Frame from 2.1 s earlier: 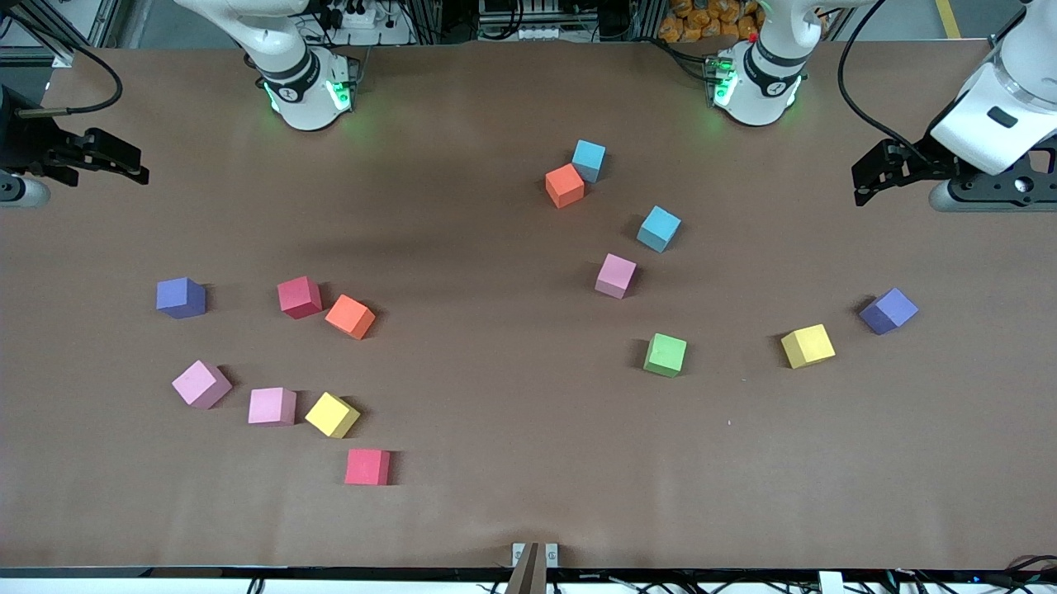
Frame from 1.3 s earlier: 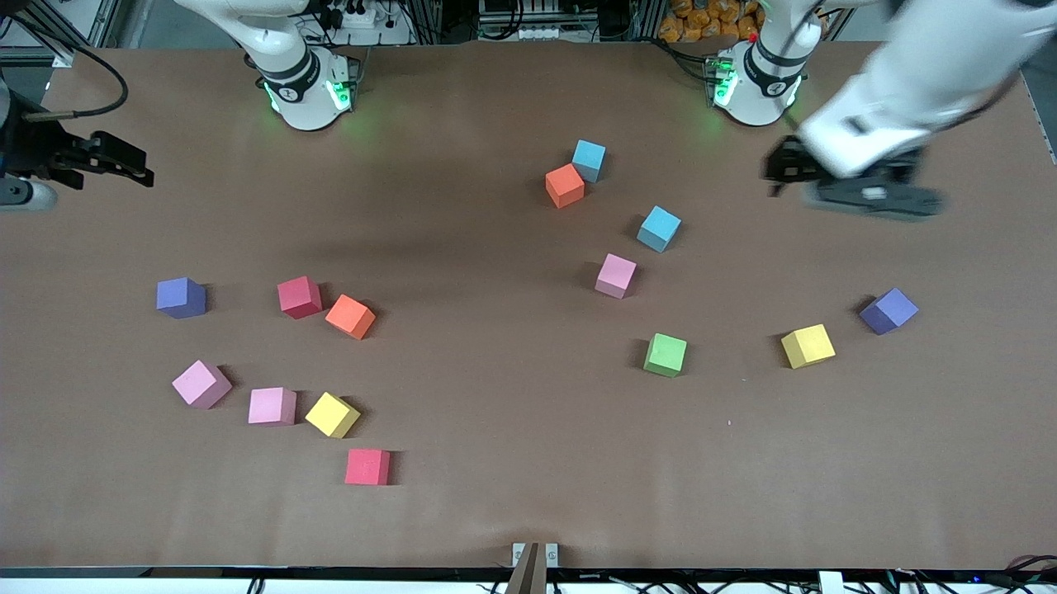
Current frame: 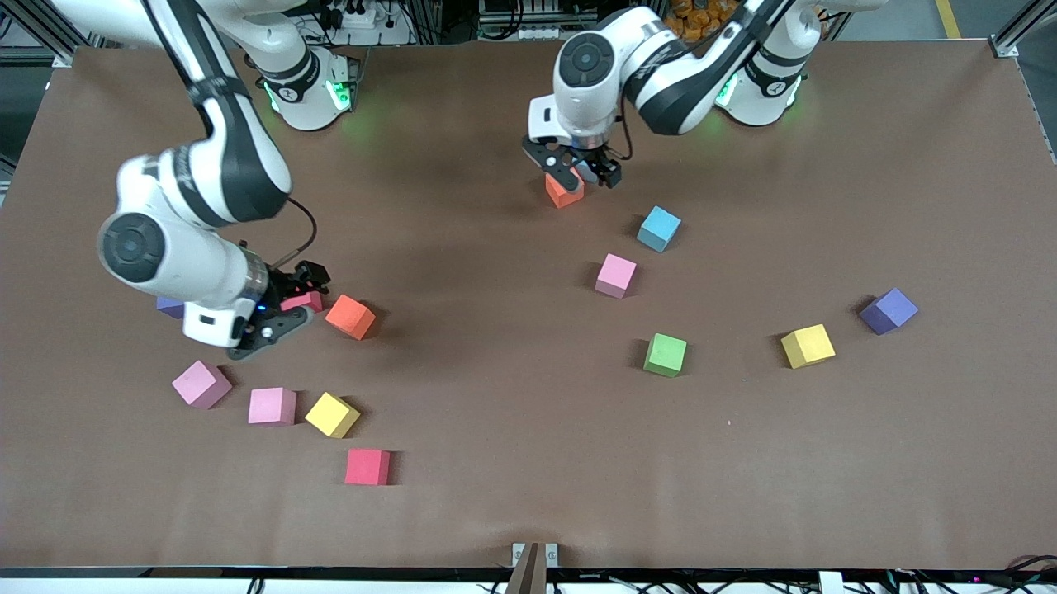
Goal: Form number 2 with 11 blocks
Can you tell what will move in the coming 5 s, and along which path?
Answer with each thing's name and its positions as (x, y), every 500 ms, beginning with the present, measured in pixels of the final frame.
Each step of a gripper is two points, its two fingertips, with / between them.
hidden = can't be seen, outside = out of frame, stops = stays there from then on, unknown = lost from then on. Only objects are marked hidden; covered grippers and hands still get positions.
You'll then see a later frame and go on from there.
orange cube: (565, 185) (565, 185) (564, 185) (562, 186) (560, 187) (554, 186) (545, 181) (523, 170) (513, 178) (525, 184) (532, 182)
orange cube: (350, 317) (350, 317) (350, 317) (351, 318) (351, 319) (352, 320) (352, 320) (357, 319) (361, 316) (370, 307) (374, 304)
robot's left gripper: (568, 151)/(600, 181) (556, 152)/(582, 183) (553, 154)/(577, 184) (556, 162)/(578, 192) (552, 160)/(574, 190) (553, 180)/(566, 200) (539, 174)/(550, 194) (515, 160)/(520, 180) (506, 169)/(509, 189) (517, 173)/(519, 194) (531, 174)/(532, 195)
robot's right gripper: (280, 317)/(324, 291) (309, 340)/(342, 307) (329, 338)/(359, 304) (333, 337)/(362, 303) (336, 335)/(364, 301) (339, 333)/(364, 303) (344, 330)/(360, 309) (349, 328)/(365, 306) (351, 324)/(366, 301) (361, 316)/(375, 291) (364, 313)/(378, 288)

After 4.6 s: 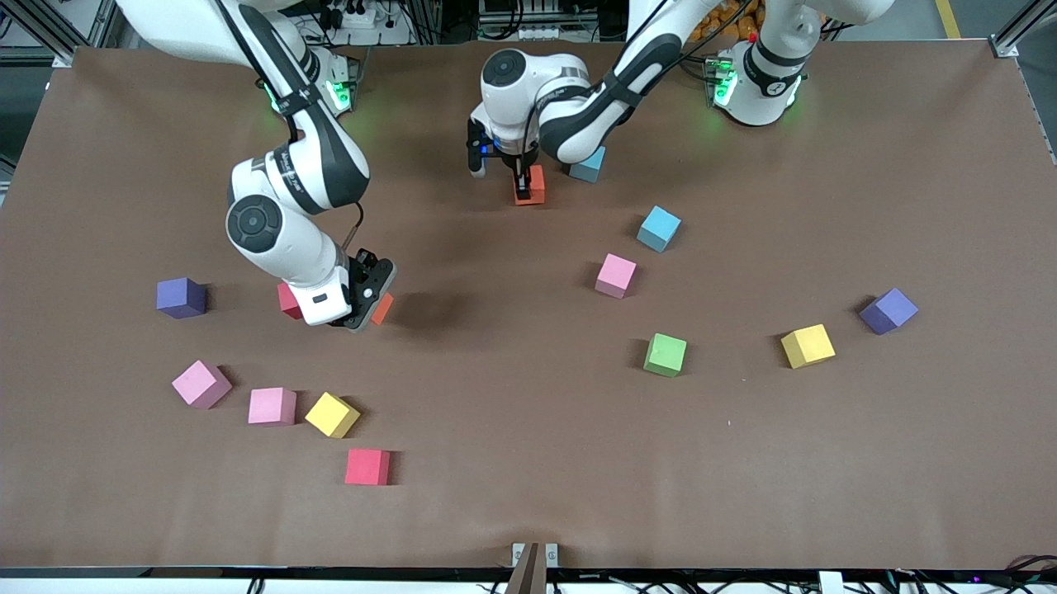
orange cube: (372, 305) (375, 303) (381, 299) (396, 292) (415, 280) (447, 249) (480, 218) (494, 197) (499, 186) stops
robot's left gripper: (523, 175)/(524, 195) (531, 173)/(532, 194) (532, 168)/(533, 191) (534, 154)/(537, 190) (562, 125)/(573, 160) (628, 162)/(658, 195) (696, 205)/(742, 230) (701, 211)/(751, 231) (693, 206)/(743, 222) (699, 210)/(750, 223) (702, 212)/(753, 223)
robot's right gripper: (362, 315)/(376, 290) (364, 313)/(378, 288) (370, 310)/(384, 285) (390, 300)/(402, 274) (404, 295)/(415, 270) (442, 270)/(449, 246) (486, 223)/(492, 200) (490, 206)/(496, 184) (499, 193)/(506, 172) stops

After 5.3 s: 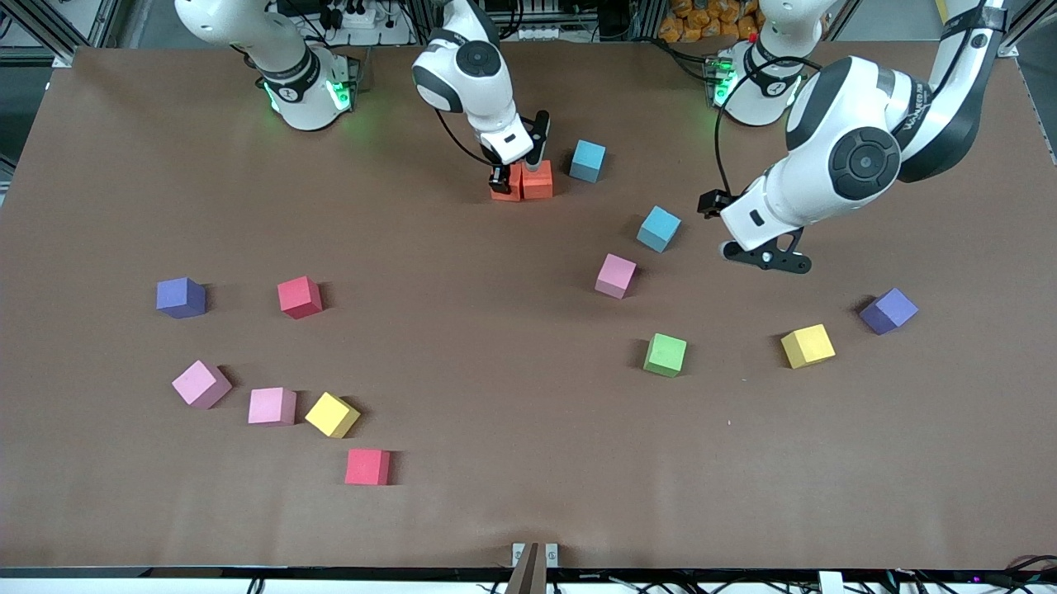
robot's left gripper: (708, 215)/(759, 225) (709, 214)/(759, 224) (701, 206)/(751, 217) (697, 204)/(747, 215) (692, 202)/(741, 212) (650, 172)/(697, 187) (618, 155)/(660, 174) (583, 146)/(621, 168) (577, 138)/(614, 162) stops
robot's right gripper: (507, 192)/(512, 171) (507, 193)/(512, 173) (510, 193)/(515, 172) (511, 196)/(520, 167) (513, 198)/(523, 165) (512, 192)/(523, 158) (487, 201)/(499, 165) (417, 260)/(443, 224) (342, 323)/(378, 290) (315, 376)/(350, 340) (317, 406)/(347, 369)

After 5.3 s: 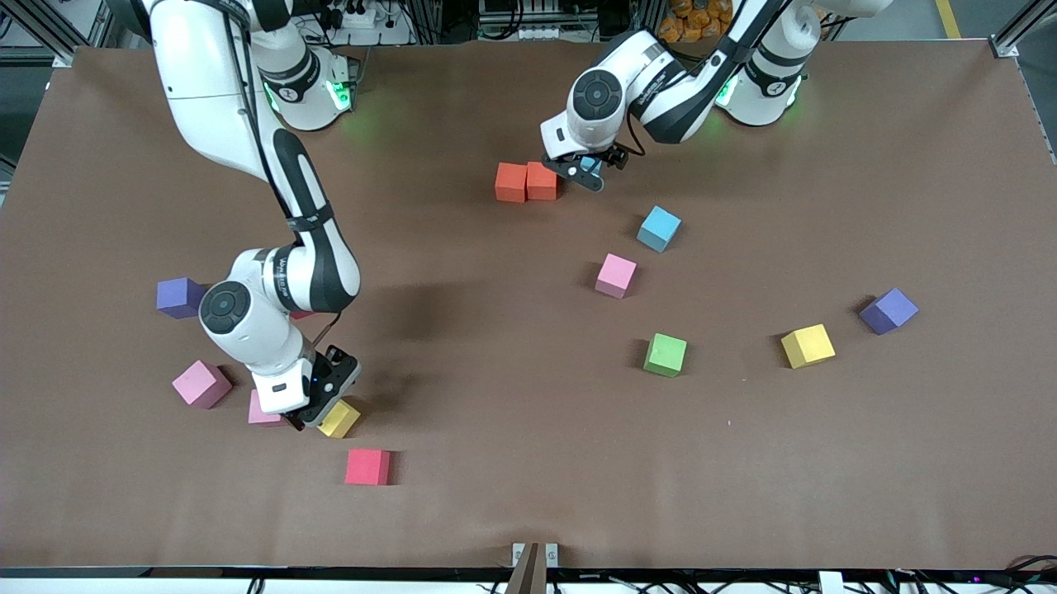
yellow cube: (332, 416) (335, 416) (344, 410) (355, 402) (389, 366) (405, 319) (428, 280) (454, 244) (466, 222) (476, 203) (477, 198)
robot's right gripper: (318, 422)/(349, 384) (314, 430)/(344, 391) (314, 432)/(344, 394) (339, 415)/(355, 390) (384, 380)/(393, 354) (396, 327)/(403, 301) (418, 286)/(422, 263) (453, 251)/(455, 229) (462, 230)/(465, 209) (473, 212)/(476, 192) (476, 207)/(479, 187)

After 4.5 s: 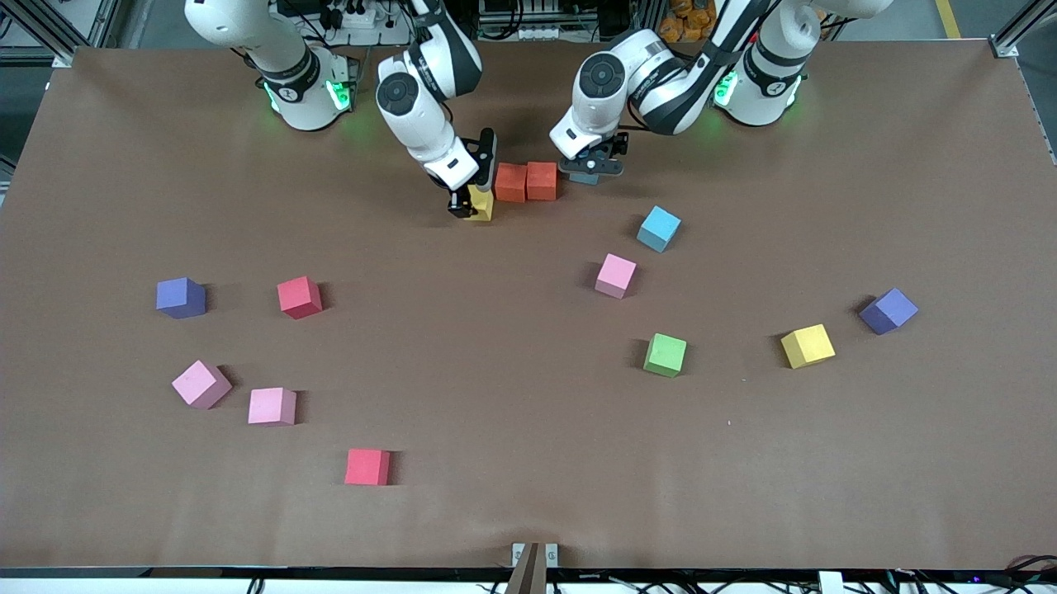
yellow cube: (476, 203) (477, 198) (473, 194) (477, 183) stops
light blue cube: (585, 165) (585, 165) (585, 165) (585, 165) (585, 165) (585, 165) (587, 168) (592, 176) (598, 188) (604, 204) (590, 209)
robot's left gripper: (571, 152)/(608, 155) (570, 153)/(606, 156) (568, 154)/(603, 157) (568, 154)/(603, 157) (569, 155)/(603, 157) (571, 155)/(605, 157) (573, 158)/(605, 160) (578, 160)/(602, 161) (589, 186)/(614, 186) (591, 194)/(617, 194) (577, 197)/(604, 197)
robot's right gripper: (474, 212)/(476, 192) (476, 207)/(479, 187) (470, 202)/(473, 181) (476, 190)/(479, 170) (476, 191)/(479, 170) (476, 191)/(479, 171) (476, 191)/(480, 171) (477, 191)/(481, 171) (480, 190)/(484, 170) (478, 195)/(485, 163) (479, 196)/(486, 161)

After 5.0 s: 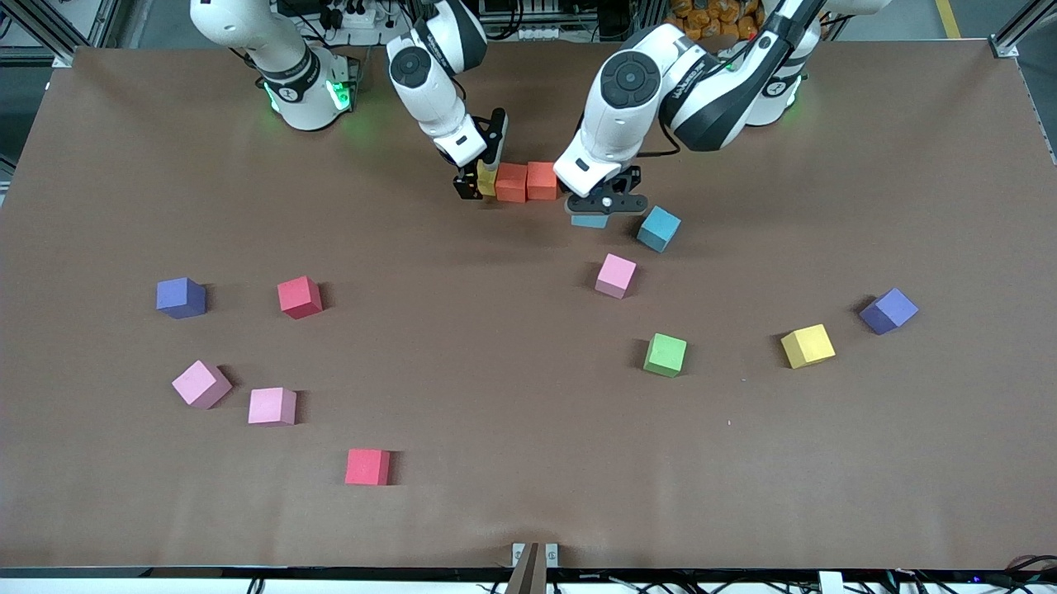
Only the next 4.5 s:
light blue cube: (590, 210) (580, 211) (582, 208) (583, 203) (577, 201) (558, 207) (551, 212) (548, 216) (546, 215) (542, 210)
robot's left gripper: (576, 197)/(604, 197) (564, 199)/(591, 198) (568, 198)/(595, 196) (574, 193)/(601, 191) (565, 191)/(592, 189) (547, 203)/(573, 204) (539, 212)/(564, 212) (527, 213)/(552, 211) stops
robot's right gripper: (479, 196)/(486, 161) (483, 194)/(491, 159) (489, 184)/(496, 148) (475, 196)/(488, 159) (412, 252)/(435, 217) (315, 296)/(348, 265) (268, 313)/(305, 286) (278, 314)/(314, 291) (285, 309)/(320, 289) (235, 314)/(276, 299)

